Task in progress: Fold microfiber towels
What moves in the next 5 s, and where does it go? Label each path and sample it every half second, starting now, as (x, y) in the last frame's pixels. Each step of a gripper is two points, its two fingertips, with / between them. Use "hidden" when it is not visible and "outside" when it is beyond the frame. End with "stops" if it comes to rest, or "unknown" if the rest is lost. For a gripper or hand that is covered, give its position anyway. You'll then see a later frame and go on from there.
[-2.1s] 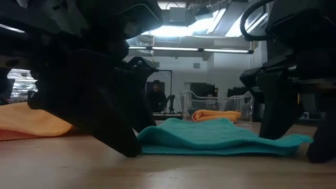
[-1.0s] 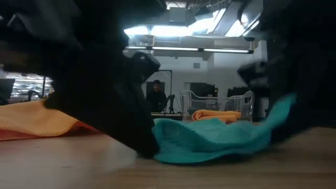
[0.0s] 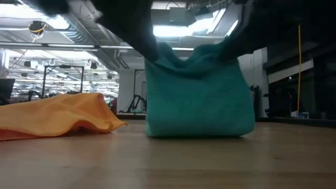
teal microfiber towel: (198, 94) (195, 113) (194, 121) (193, 122) (193, 123) stops
robot's left gripper: (154, 59)/(154, 59) (148, 96)/(148, 96) (151, 111)/(151, 111) (154, 100)/(153, 107) (143, 80)/(142, 89) (113, 50)/(111, 58) (112, 49)/(110, 56) (107, 47)/(105, 54) (102, 43)/(99, 50) (104, 42)/(101, 49) (105, 42)/(102, 50)
robot's right gripper: (218, 63)/(218, 62) (205, 92)/(205, 92) (200, 108)/(200, 108) (199, 110)/(200, 102) (201, 85)/(203, 77) (192, 109)/(196, 106) (195, 112)/(200, 107) (163, 92)/(168, 92) (149, 121)/(156, 119) (145, 117)/(153, 116) (146, 116)/(152, 117)

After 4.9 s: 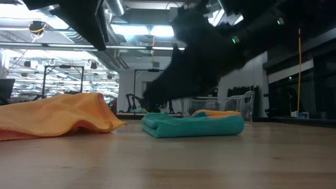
robot's left gripper: (105, 42)/(102, 50) (105, 42)/(102, 50) (116, 43)/(114, 50) (123, 45)/(123, 52) (120, 43)/(121, 50) (112, 44)/(117, 46) outside (162, 65)/(162, 63) (172, 81)/(172, 83) (169, 122)/(167, 134) (165, 136)/(164, 146)
robot's right gripper: (143, 101)/(150, 104) (139, 97)/(146, 99) (145, 40)/(153, 47) (148, 44)/(155, 51) (169, 8)/(174, 16) (247, 57)/(252, 59) (254, 83)/(248, 87) (238, 92)/(229, 90) (238, 98)/(226, 96) (240, 140)/(223, 126) (243, 146)/(227, 135)

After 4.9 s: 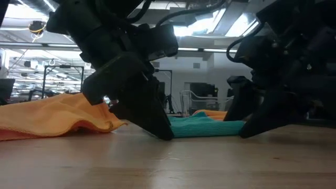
teal microfiber towel: (193, 127) (193, 127) (201, 129) (195, 93) (181, 93) (171, 96) (171, 102) (184, 99) (169, 111) (171, 91) (169, 92)
robot's left gripper: (166, 136)/(165, 147) (159, 142)/(159, 147) (156, 140)/(156, 140) (163, 44)/(163, 44) (167, 29)/(167, 29) (159, 50)/(159, 50) (151, 79)/(151, 79) (145, 48)/(145, 48) (127, 90)/(127, 90) (134, 31)/(134, 31) (113, 52)/(113, 52)
robot's right gripper: (242, 145)/(225, 133) (241, 145)/(233, 140) (247, 138)/(247, 138) (278, 94)/(277, 95) (235, 71)/(235, 72) (225, 83)/(225, 83) (210, 82)/(210, 83) (266, 80)/(266, 80) (225, 98)/(225, 98) (277, 105)/(276, 106) (252, 47)/(251, 49)

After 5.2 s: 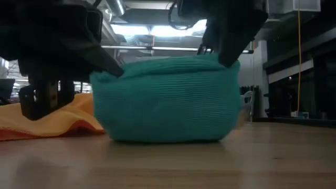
teal microfiber towel: (167, 101) (180, 92) (181, 110) (189, 105) (146, 93) (109, 91) (104, 131) (102, 147) stops
large orange microfiber towel: (55, 118) (55, 118) (57, 119) (78, 119) (79, 119) (81, 118) stops
robot's left gripper: (112, 76)/(112, 76) (121, 64)/(121, 64) (126, 90)/(126, 90) (147, 70)/(147, 70) (122, 40)/(122, 40) (63, 39)/(61, 16) outside outside outside (19, 51)/outside (51, 20)/(10, 1)
robot's right gripper: (227, 70)/(226, 71) (246, 52)/(245, 53) (235, 82)/(234, 83) (223, 82)/(222, 83) (199, 81)/(199, 81) (217, 92)/(211, 98) (215, 91)/(209, 97) (209, 94)/(204, 96) (193, 69)/(190, 75) (183, 58)/(181, 67) (181, 61)/(180, 71)

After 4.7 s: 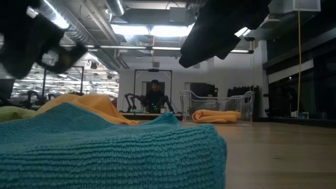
teal microfiber towel: (102, 147) (102, 147) (104, 147) (108, 147) (110, 147) (108, 147) (104, 146) (107, 145) (118, 143) (119, 143) (121, 144)
robot's left gripper: (16, 70)/outside (45, 26)/outside (21, 92)/outside (41, 130)/outside (25, 136)/outside (15, 148)/outside outside (51, 145)/(15, 161) (85, 126)/(51, 140) (52, 66)/(23, 65) (48, 63)/(22, 65)
robot's right gripper: (181, 60)/(180, 68) (186, 56)/(182, 72) (224, 69)/(180, 76) (209, 143)/(166, 120) (198, 160)/(157, 129) (201, 162)/(157, 136) (182, 151)/(160, 139) (180, 146)/(170, 138) (249, 147)/(243, 141) (196, 104)/(193, 102) (96, 142)/(103, 140)

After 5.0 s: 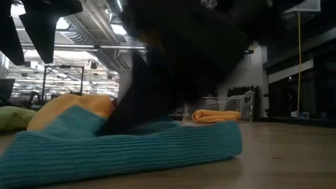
teal microfiber towel: (121, 144) (183, 130) (224, 125) (232, 125) (226, 125) stops
large orange microfiber towel: (82, 117) (94, 117) stops
robot's left gripper: (48, 63)/(22, 65) (52, 62)/(28, 65) (60, 62)/(38, 65) (87, 65)/(73, 69) (100, 66)/(89, 69) (112, 61)/(103, 63) (152, 69)/(149, 71) (190, 82)/(191, 79) (201, 72)/(202, 69) (201, 88)/(199, 90) (207, 110)/(203, 115)
robot's right gripper: (96, 142)/(103, 140) (170, 152)/(173, 147) (222, 136)/(222, 131) (214, 142)/(214, 140) (195, 104)/(196, 103) (204, 55)/(204, 60) (241, 91)/(240, 92) (236, 92)/(235, 90) (277, 97)/(276, 98) (279, 95)/(262, 94) (280, 130)/(252, 121)

